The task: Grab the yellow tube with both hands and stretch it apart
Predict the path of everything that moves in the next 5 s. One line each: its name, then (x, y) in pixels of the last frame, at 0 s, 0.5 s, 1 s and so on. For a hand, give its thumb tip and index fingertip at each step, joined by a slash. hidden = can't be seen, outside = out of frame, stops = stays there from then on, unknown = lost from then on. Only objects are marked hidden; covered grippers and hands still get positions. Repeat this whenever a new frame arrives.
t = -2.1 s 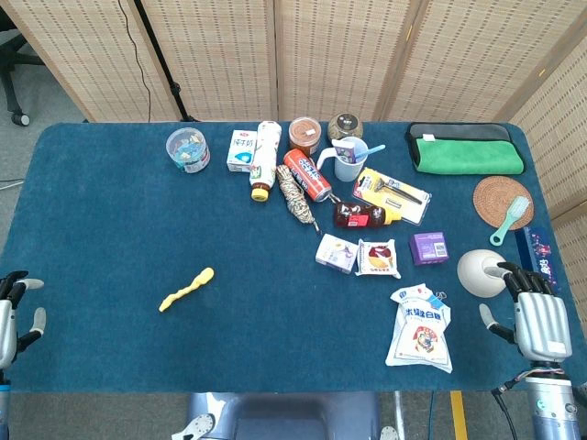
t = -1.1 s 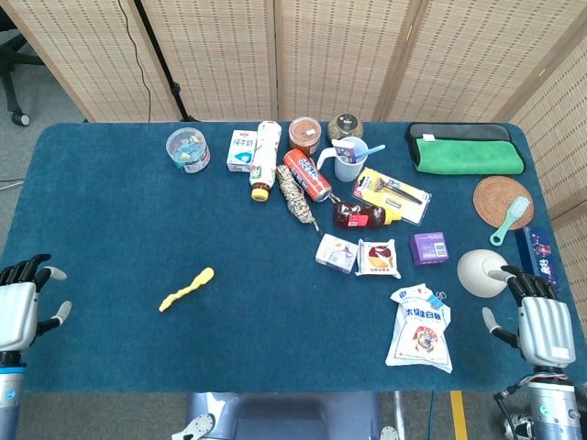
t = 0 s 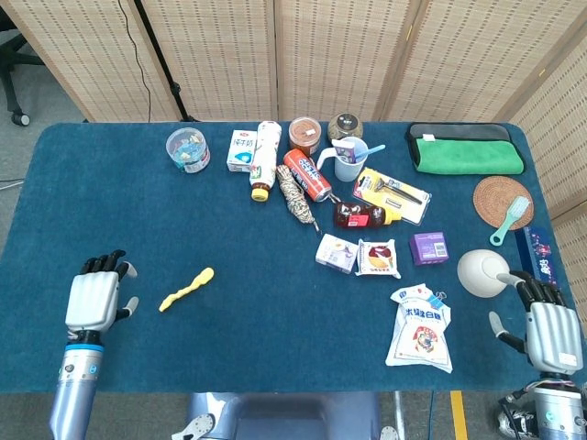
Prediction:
yellow clay tube: (188, 288) (188, 288) (188, 288) (188, 288) (188, 288) (188, 288) (188, 287) (188, 287) (182, 288) (173, 283) (171, 275)
left robot hand: (136, 298)/(135, 275) (158, 304)/(160, 282) (170, 311)/(172, 289) (169, 313)/(173, 278) (169, 311)/(173, 275) (170, 309)/(173, 284) (166, 305)/(170, 293) (165, 303)/(170, 294) (157, 296)/(163, 289) (147, 284)/(155, 278) (145, 272)/(155, 266)
right robot hand: (492, 313)/(497, 276) (495, 316)/(502, 280) (498, 318)/(504, 282) (500, 320)/(507, 285) (502, 323)/(508, 286) (501, 324)/(507, 288) (500, 325)/(506, 289) (499, 325)/(505, 289) (497, 325)/(504, 288) (493, 324)/(500, 286) (483, 318)/(487, 279)

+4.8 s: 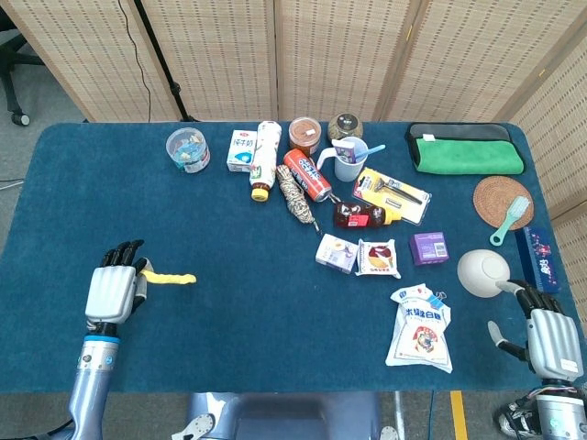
yellow clay tube: (168, 279) (175, 270) (198, 266) (228, 261) (256, 265) (274, 271) (283, 273) (282, 274) stops
left robot hand: (142, 276)/(151, 270) (150, 266)/(161, 260) (175, 256)/(187, 252) (205, 246)/(218, 243) (235, 248)/(247, 245) (256, 253)/(268, 251) (266, 255)/(277, 253) (266, 257)/(278, 255) (263, 258)/(274, 258) stops
right robot hand: (491, 323)/(496, 283) (471, 312)/(474, 271) (422, 308)/(418, 271) (367, 306)/(358, 274) (329, 308)/(319, 278) (308, 307)/(297, 280) (295, 305)/(288, 278) (291, 302)/(287, 280) (290, 302)/(285, 282) (287, 299)/(284, 284) (290, 293)/(283, 287)

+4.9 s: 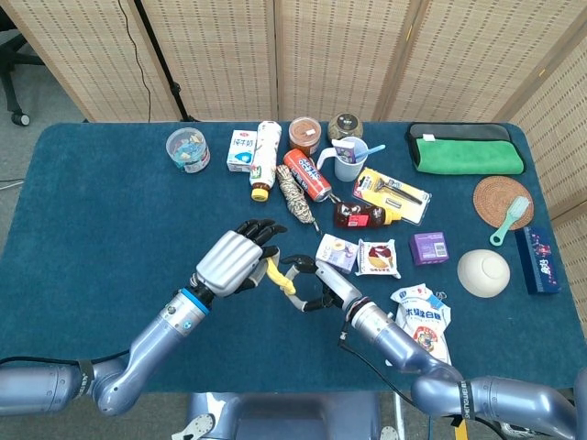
yellow clay tube: (280, 278) (281, 278) (279, 279) (279, 279) (277, 277) (270, 262) (250, 242) (227, 229) (209, 222) (174, 211) (142, 201)
left robot hand: (266, 261)/(277, 259) (263, 262)/(274, 261) (259, 262)/(270, 262) (259, 263)/(270, 263) (254, 257)/(265, 256) (240, 235)/(252, 233) (209, 210)/(221, 208) (174, 196)/(187, 194) (147, 189)/(160, 187) (129, 188)/(141, 186) (118, 189)/(129, 186)
right robot hand: (289, 293)/(283, 287) (297, 289)/(285, 290) (299, 290)/(286, 295) (300, 292)/(287, 298) (301, 293)/(289, 302) (307, 295)/(296, 304) (318, 297)/(307, 306) (328, 297)/(317, 306) (336, 295)/(325, 303) (343, 292)/(331, 300) (348, 290)/(336, 298)

